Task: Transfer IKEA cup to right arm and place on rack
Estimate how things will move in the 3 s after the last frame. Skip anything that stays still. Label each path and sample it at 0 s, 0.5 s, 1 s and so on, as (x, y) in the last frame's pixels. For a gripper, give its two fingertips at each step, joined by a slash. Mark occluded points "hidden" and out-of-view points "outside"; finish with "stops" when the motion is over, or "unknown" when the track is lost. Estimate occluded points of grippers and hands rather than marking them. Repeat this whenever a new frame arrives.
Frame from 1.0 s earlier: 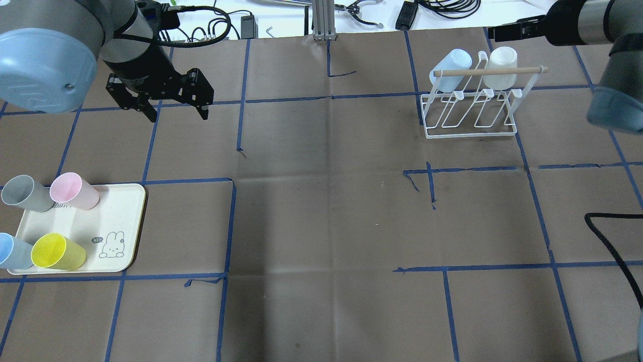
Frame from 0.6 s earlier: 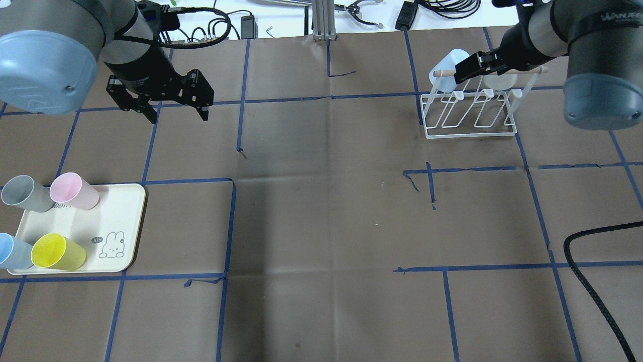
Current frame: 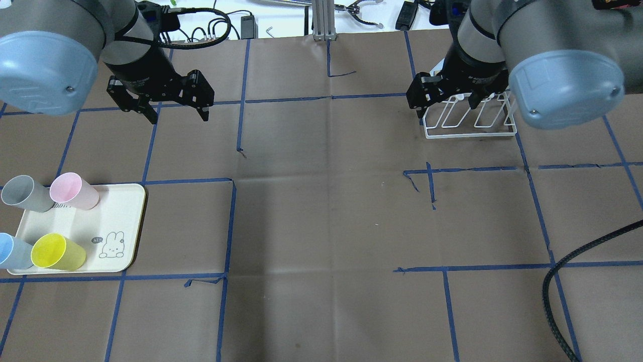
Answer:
robot's right gripper: (420, 114)/(468, 107) (410, 126)/(463, 121) (420, 122)/(473, 118) (421, 123)/(474, 119) (427, 120)/(483, 116) stops

